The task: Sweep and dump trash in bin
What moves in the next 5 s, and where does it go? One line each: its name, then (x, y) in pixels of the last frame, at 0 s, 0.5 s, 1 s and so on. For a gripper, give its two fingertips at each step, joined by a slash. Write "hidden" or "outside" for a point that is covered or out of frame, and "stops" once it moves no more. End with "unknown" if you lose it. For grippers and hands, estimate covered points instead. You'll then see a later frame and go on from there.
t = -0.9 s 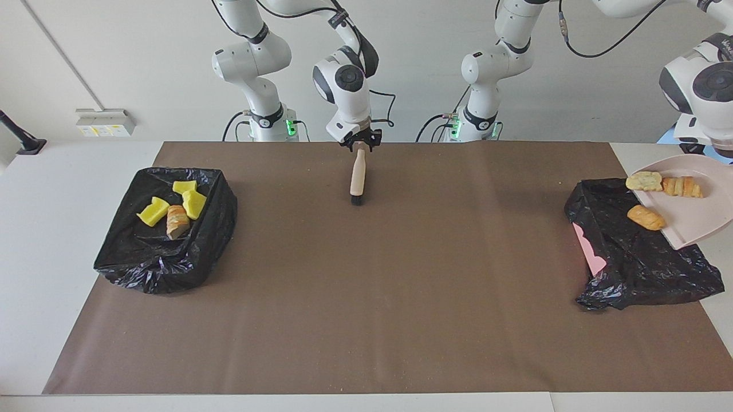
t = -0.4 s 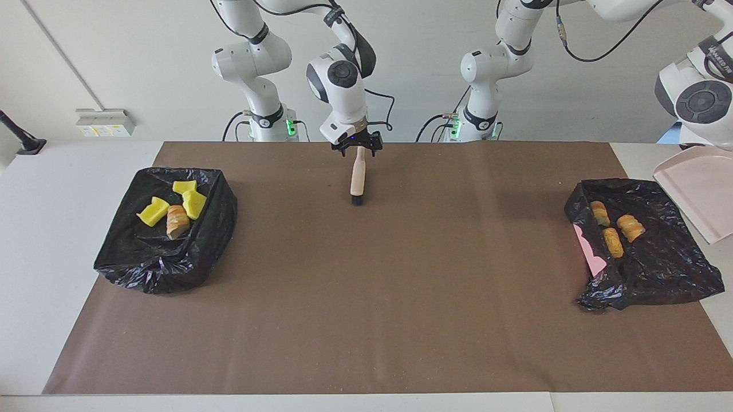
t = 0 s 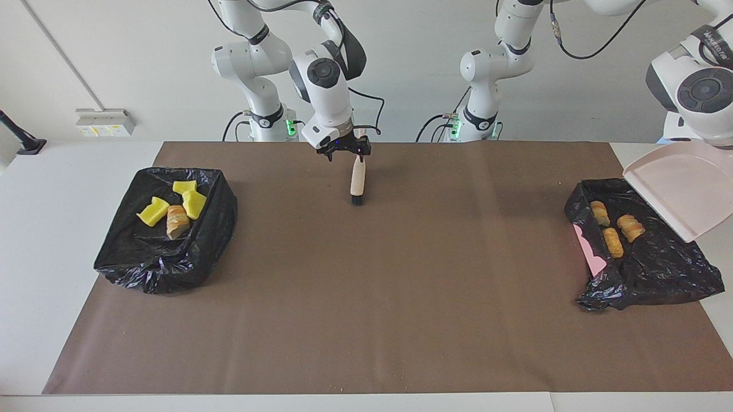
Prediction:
pink dustpan: (685, 187) (594, 214) (505, 236) (438, 255) (388, 272) (360, 275) (349, 265) stops
robot's left gripper: outside (620, 173)/(632, 179) (519, 193)/(531, 197) (425, 217)/(436, 219) (379, 235)/(390, 235) (351, 238)/(362, 238) (344, 232)/(361, 232) (358, 223)/(392, 223) (445, 190)/(481, 191) (523, 148)/(563, 150) (573, 118)/(616, 120)
robot's right gripper: (332, 159)/(361, 160) (320, 154)/(351, 155) (275, 146)/(311, 150) (240, 125)/(280, 130) (158, 106)/(199, 110) (151, 119)/(189, 123) (163, 139)/(201, 142) (165, 139)/(202, 142) (160, 138)/(198, 142) (174, 139)/(214, 142) (169, 140)/(208, 143)

